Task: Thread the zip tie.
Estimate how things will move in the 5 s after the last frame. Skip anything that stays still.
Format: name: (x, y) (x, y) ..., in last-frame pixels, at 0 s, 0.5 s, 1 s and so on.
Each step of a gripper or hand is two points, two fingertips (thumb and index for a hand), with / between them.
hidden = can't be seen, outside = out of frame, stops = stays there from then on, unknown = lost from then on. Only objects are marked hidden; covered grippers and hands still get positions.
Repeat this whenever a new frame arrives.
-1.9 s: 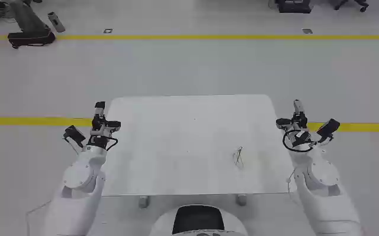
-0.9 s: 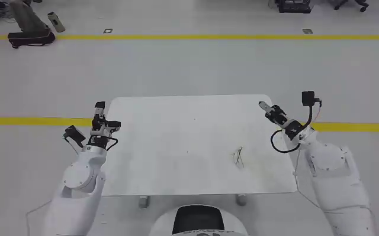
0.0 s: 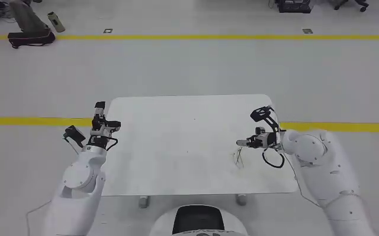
robot's right gripper: (235, 143)/(257, 133) (232, 151)/(253, 138) (232, 163)/(254, 148) (231, 166)/(254, 152) (230, 165)/(254, 155) (229, 163)/(254, 155) (228, 160)/(254, 153) (230, 159)/(255, 154) (235, 159)/(245, 157) (239, 158)/(242, 158) (238, 158)/(242, 157)

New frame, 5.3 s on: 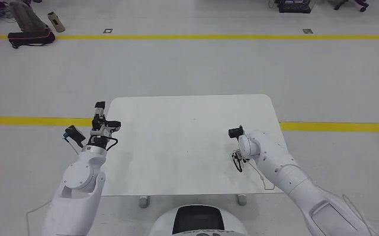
black zip tie: hidden hidden hidden hidden (244, 156) (248, 155) (246, 151) (243, 148) (246, 144) (253, 135) (257, 125)
robot's right gripper: (238, 158)/(241, 158) (240, 158)/(241, 158) (240, 160)/(241, 160) (244, 157)/(244, 157) (246, 157)/(246, 157) (248, 155)/(248, 155) (244, 152)/(244, 152) (242, 146)/(242, 146) (242, 146)/(242, 146) (254, 133)/(254, 133) (257, 128)/(257, 128)

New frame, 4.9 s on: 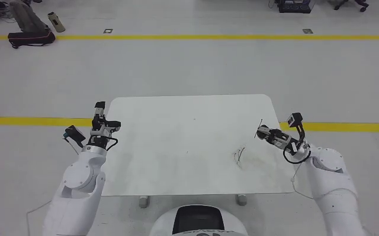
black zip tie: (258, 129) (254, 112) (246, 110) (248, 114) (250, 117) (250, 121) (241, 124) (235, 128) (234, 133) stops
robot's left gripper: (115, 123)/(101, 102) (115, 123)/(101, 102) (115, 123)/(101, 102) (115, 123)/(101, 102) (115, 123)/(101, 102) (116, 123)/(102, 102) (137, 131)/(130, 110) (144, 133)/(137, 111) (160, 143)/(156, 120) (160, 143)/(156, 120) (170, 148)/(167, 124)
robot's right gripper: (257, 128)/(257, 128) (253, 110)/(253, 111) (245, 109)/(244, 109) (244, 110)/(244, 110) (252, 119)/(252, 119) (250, 120)/(250, 120) (238, 123)/(238, 124) (234, 126)/(234, 126) (233, 132)/(233, 133) stops

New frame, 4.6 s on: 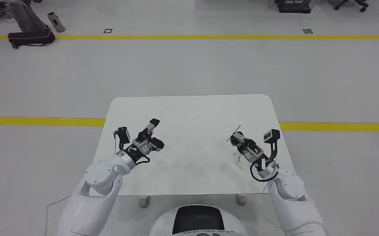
black zip tie: (233, 133) (233, 135) (233, 137) (227, 137) (226, 137) (220, 138) stops
robot's left gripper: (160, 143)/(156, 120) (175, 151)/(173, 128) (179, 154)/(177, 130) (195, 155)/(194, 130) (199, 154)/(199, 130) (207, 151)/(208, 129) (209, 152)/(210, 129) (210, 151)/(211, 129) (208, 149)/(211, 128) (208, 148)/(211, 127) (211, 143)/(213, 131)
robot's right gripper: (233, 132)/(233, 133) (233, 134)/(233, 134) (232, 135)/(232, 136) (227, 136)/(227, 136) (226, 136)/(226, 136) (219, 137)/(219, 137) stops

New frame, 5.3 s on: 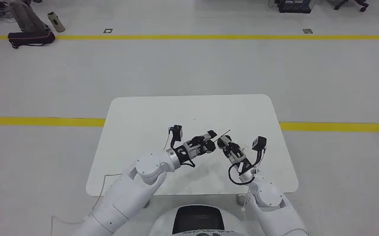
black zip tie: (221, 136) (222, 137) (223, 136) (222, 136) (222, 136) (221, 136) (221, 136) (221, 136) (220, 139) (218, 142) (216, 146)
robot's left gripper: (212, 143)/(214, 132) (214, 143)/(215, 137) (215, 141)/(215, 139) (215, 141)/(215, 140) (215, 141)/(215, 140) (214, 142)/(215, 137) (215, 140)/(215, 140) (214, 139)/(214, 139) (214, 140)/(214, 140) (219, 141)/(219, 141) (209, 144)/(209, 144)
robot's right gripper: (221, 135)/(220, 136) (221, 136)/(221, 136) (222, 135)/(222, 135) (222, 135)/(222, 135) (221, 135)/(221, 135) (221, 135)/(221, 135) (221, 135)/(221, 135) (221, 134)/(220, 135) (226, 135)/(220, 147) (228, 134)/(221, 147) (240, 136)/(226, 149)

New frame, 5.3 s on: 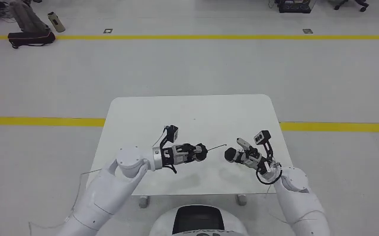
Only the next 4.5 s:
black zip tie: (215, 148) (215, 155) (215, 160) (214, 159) (213, 157) (214, 158) (214, 158) stops
robot's left gripper: (206, 150)/(206, 150) (207, 157)/(207, 157) (207, 161)/(207, 161) (203, 159)/(203, 159) (203, 157)/(204, 157) (204, 158)/(205, 158) (204, 158)/(204, 158) (204, 160)/(204, 159) stops
robot's right gripper: (239, 138)/(225, 153) (238, 144)/(224, 161) (234, 146)/(221, 164) (240, 145)/(224, 161) (241, 145)/(223, 162) (234, 149)/(223, 159) (227, 153)/(223, 158) (226, 155)/(224, 157) (225, 156)/(224, 157) (224, 158)/(224, 158)

